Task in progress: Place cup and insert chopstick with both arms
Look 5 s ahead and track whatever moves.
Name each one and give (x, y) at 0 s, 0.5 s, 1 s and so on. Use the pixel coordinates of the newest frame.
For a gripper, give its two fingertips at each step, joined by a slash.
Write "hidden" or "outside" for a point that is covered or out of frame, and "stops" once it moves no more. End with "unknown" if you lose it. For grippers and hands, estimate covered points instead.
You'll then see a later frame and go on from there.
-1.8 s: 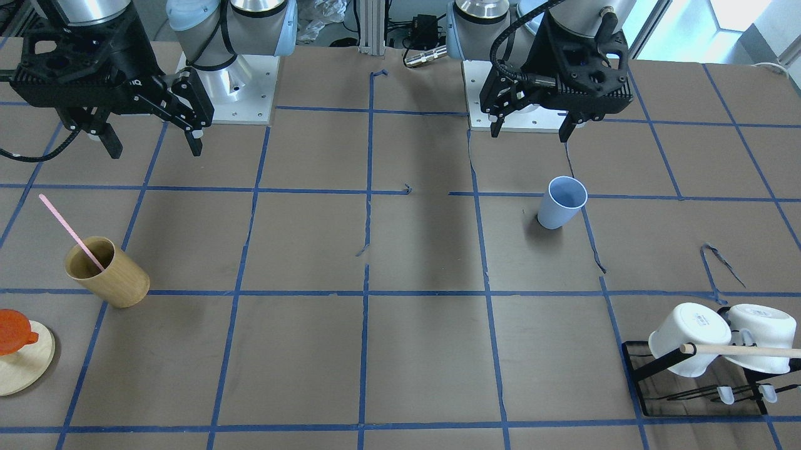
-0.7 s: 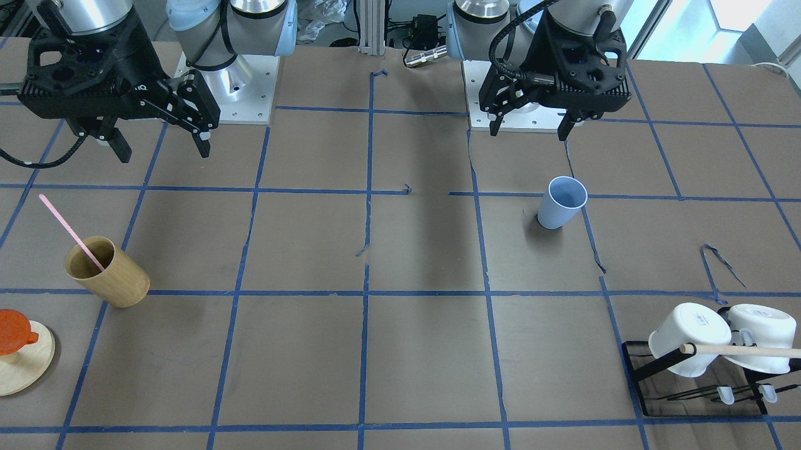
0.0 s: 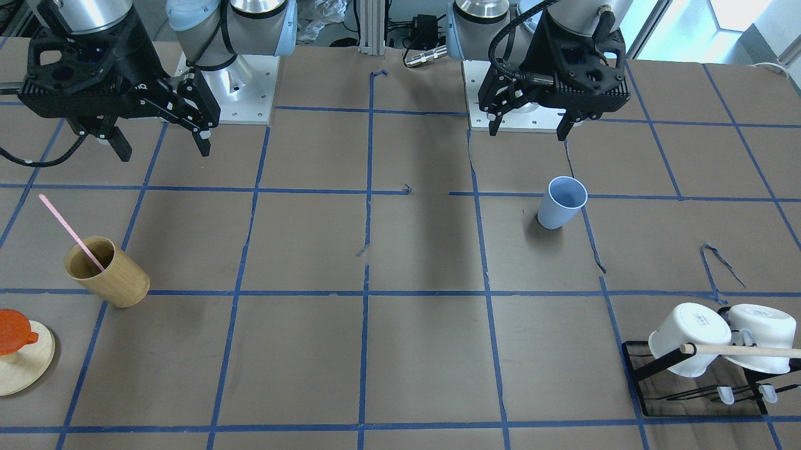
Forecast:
light blue cup: (562, 202) (562, 202) (562, 203) (562, 203) (562, 204) (550, 212) (489, 245) (428, 277) (387, 307) (364, 329) (359, 333)
robot's left gripper: (556, 136)/(494, 133) (557, 142)/(498, 139) (568, 168)/(518, 169) (564, 183)/(523, 187) (561, 188)/(536, 191) (547, 203)/(545, 203) (501, 227)/(499, 227) (418, 257)/(415, 258) (359, 300)/(357, 300) (352, 313)/(343, 315) (372, 315)/(321, 324)
robot's right gripper: (206, 153)/(133, 157) (206, 151)/(134, 155) (206, 147)/(135, 153) (192, 147)/(119, 160) (136, 153)/(62, 168) (105, 166)/(41, 189) (84, 186)/(25, 213) (76, 198)/(19, 225) (71, 208)/(23, 232) (68, 212)/(36, 228) (59, 219)/(54, 221)

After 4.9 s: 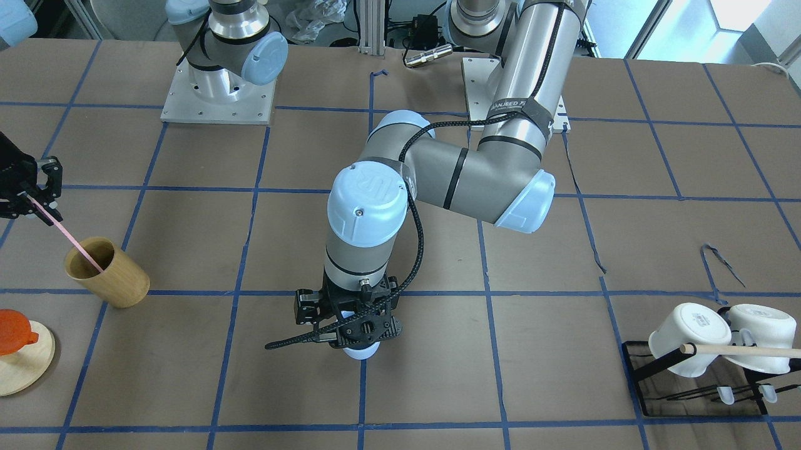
pink chopstick: (76, 245) (70, 217) (64, 190) (106, 197) (206, 245) (306, 293) (336, 296) (359, 294) (359, 300) stops
robot's left gripper: (369, 316)/(322, 325) (400, 277)/(339, 282) (436, 197)/(378, 198) (496, 158)/(438, 151) (555, 146)/(495, 137) stops
robot's right gripper: (58, 219)/(53, 221) (54, 214)/(48, 217) (19, 158)/(12, 161) (94, 161)/(88, 164) (205, 231)/(198, 232) (304, 259)/(298, 260) (354, 248)/(348, 249) (360, 258)/(355, 258) (364, 270)/(342, 272) (274, 285)/(222, 291) (189, 159)/(130, 164)

